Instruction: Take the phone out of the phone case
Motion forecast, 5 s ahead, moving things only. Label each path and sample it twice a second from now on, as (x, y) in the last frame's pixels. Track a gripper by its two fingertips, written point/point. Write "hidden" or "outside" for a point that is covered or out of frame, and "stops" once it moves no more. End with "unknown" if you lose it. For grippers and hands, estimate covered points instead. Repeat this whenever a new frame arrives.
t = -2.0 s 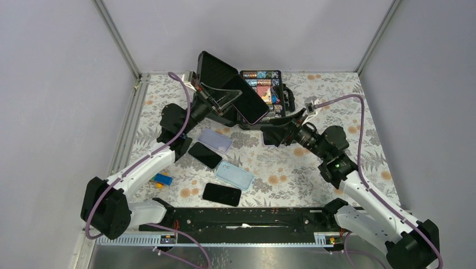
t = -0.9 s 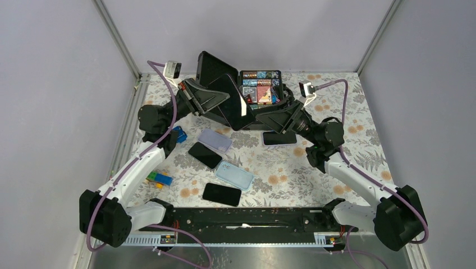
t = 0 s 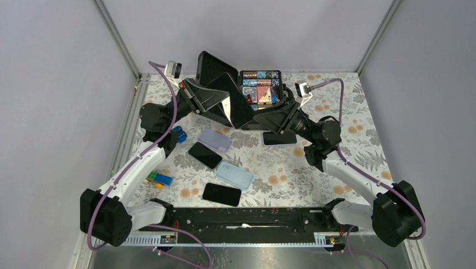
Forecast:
pink-backed phone: (231, 101) (229, 103) (228, 105) (226, 109) (226, 109) (226, 113) (228, 121) (230, 129) (232, 129) (235, 122) (233, 114)
black phone case: (231, 101) (229, 103) (228, 105) (226, 109) (226, 109) (226, 113) (228, 121) (230, 129) (232, 129) (235, 122) (233, 114)
robot's left gripper: (229, 92)/(229, 92) (226, 93)/(226, 93) (218, 99)/(217, 99) (221, 99)/(221, 99) (225, 102)/(225, 102) (223, 99)/(224, 99) (228, 105)/(227, 105) (228, 116)/(227, 118) (233, 124)/(231, 126) (236, 112)/(235, 113) (229, 99)/(229, 99)
robot's right gripper: (253, 116)/(251, 112) (253, 117)/(253, 116) (248, 116)/(248, 116) (259, 128)/(255, 114) (246, 122)/(248, 117) (247, 118)/(247, 118) (251, 131)/(251, 131) (251, 143)/(251, 143) (250, 146)/(250, 146) (254, 153)/(259, 135) (247, 141)/(252, 128)

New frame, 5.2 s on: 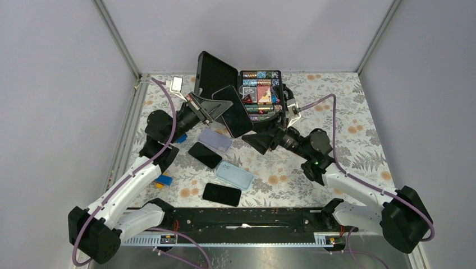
pink-backed phone: (232, 111) (231, 114) (229, 114) (228, 113) (226, 112) (224, 110) (224, 110) (224, 109) (231, 115) (239, 125) (243, 130)
black phone case: (232, 111) (231, 114) (229, 114) (228, 113) (226, 112) (224, 110) (224, 110) (224, 109) (231, 116) (240, 126) (245, 130)
robot's left gripper: (231, 102)/(232, 101) (227, 106)/(227, 106) (225, 105)/(225, 104) (226, 105)/(226, 103) (224, 104)/(224, 102) (220, 104)/(219, 102) (219, 104)/(218, 102) (220, 103)/(219, 101) (220, 116)/(222, 106) (206, 129)/(218, 121) (231, 125)/(248, 132)
robot's right gripper: (243, 136)/(247, 125) (249, 127)/(252, 121) (249, 123)/(250, 123) (246, 125)/(247, 124) (244, 125)/(245, 124) (240, 121)/(240, 122) (240, 121)/(240, 122) (235, 117)/(235, 118) (238, 124)/(238, 124) (249, 132)/(250, 133) (250, 132)/(251, 133)

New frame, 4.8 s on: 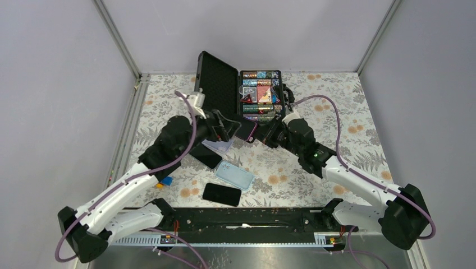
pink-backed phone: (242, 129) (243, 131) (243, 131) (244, 132) (245, 133) (228, 122) (238, 128) (242, 132) (251, 134) hidden hidden
black phone case: (244, 129) (246, 131) (248, 132) (251, 132) (254, 133) (279, 121) (325, 130) (328, 134) stops
robot's left gripper: (223, 121)/(239, 123) (238, 131)/(252, 140) (243, 133)/(251, 138) (237, 127)/(240, 129) (236, 127)/(238, 128) (227, 117)/(229, 117) (236, 124)/(237, 124) (240, 128)/(241, 128) (254, 128)/(255, 129) (296, 132)/(296, 133) (313, 134)/(314, 136)
robot's right gripper: (250, 132)/(251, 132) (251, 135)/(252, 135) (251, 135)/(252, 135) (252, 135)/(253, 136) (252, 137)/(253, 138) (284, 127)/(285, 127) (328, 134)/(329, 136) (336, 139)/(337, 141) (338, 131)/(348, 148) (341, 120)/(352, 137) (345, 112)/(356, 128)

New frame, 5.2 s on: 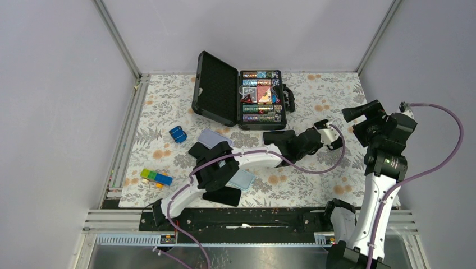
robot's left gripper: (315, 135)/(316, 136) (317, 139)/(318, 140) (316, 143)/(318, 147) (319, 144)/(322, 149) (318, 141)/(325, 154) (309, 149)/(319, 168) (287, 144)/(297, 162) (258, 132)/(274, 143) (253, 133)/(271, 140) (252, 134)/(269, 140) (258, 127)/(274, 136)
robot's right gripper: (344, 110)/(355, 126) (343, 107)/(353, 123) (342, 106)/(351, 122) (341, 107)/(350, 122) (341, 105)/(349, 120) (340, 105)/(348, 121) (338, 107)/(346, 122) (314, 122)/(316, 124) (299, 120)/(300, 120) (293, 120)/(296, 122) (290, 122)/(296, 125)

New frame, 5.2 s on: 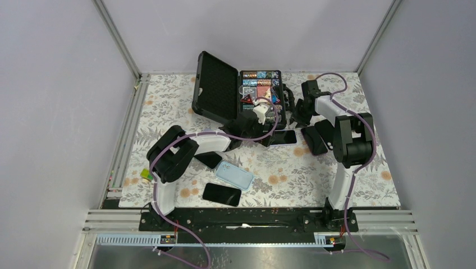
phone in lavender case: (280, 137) (283, 138) (286, 140) (289, 141) (291, 143) (293, 146) (287, 152) (284, 155) (284, 156) (282, 154) (279, 150)
robot's left gripper: (258, 129)/(274, 138) (264, 133)/(280, 141) (268, 139)/(280, 149) (267, 135)/(282, 145) (277, 140)/(290, 152) (279, 144)/(291, 157) (271, 151)/(281, 162) (271, 159)/(282, 166) (272, 162)/(283, 167) (268, 162)/(282, 170) (257, 145)/(268, 153)
robot's right gripper: (290, 124)/(296, 127) (297, 108)/(303, 112) (305, 108)/(312, 113) (304, 113)/(311, 118) (309, 112)/(315, 118) (308, 115)/(314, 120) (305, 121)/(313, 128) (294, 147)/(300, 155) (287, 150)/(289, 152) (287, 145)/(288, 146) (283, 135)/(284, 136)

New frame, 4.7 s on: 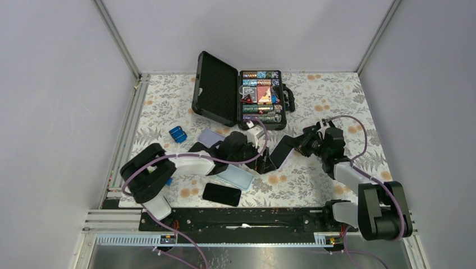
phone in lavender case: (281, 152) (278, 149) (272, 155) (268, 148) (260, 133) (252, 111) (248, 104) (248, 104) (245, 100) (246, 100) (245, 113)
robot's left gripper: (263, 158)/(276, 167) (262, 144)/(270, 152) (272, 148)/(273, 150) (274, 149)/(274, 149) (262, 130)/(262, 130) (249, 104)/(250, 104) (245, 100)/(245, 99) (245, 98)/(245, 98) (244, 96)/(244, 95) (244, 94)/(243, 94) (243, 106)/(242, 107)
robot's right gripper: (286, 141)/(287, 142) (280, 136)/(280, 136) (270, 141)/(270, 141) (268, 140)/(269, 139) (272, 128)/(276, 125) (282, 120)/(281, 119) (281, 113)/(279, 112) (272, 110)/(271, 110) (271, 106)/(270, 106) (275, 105)/(273, 105) (269, 105)/(266, 106)

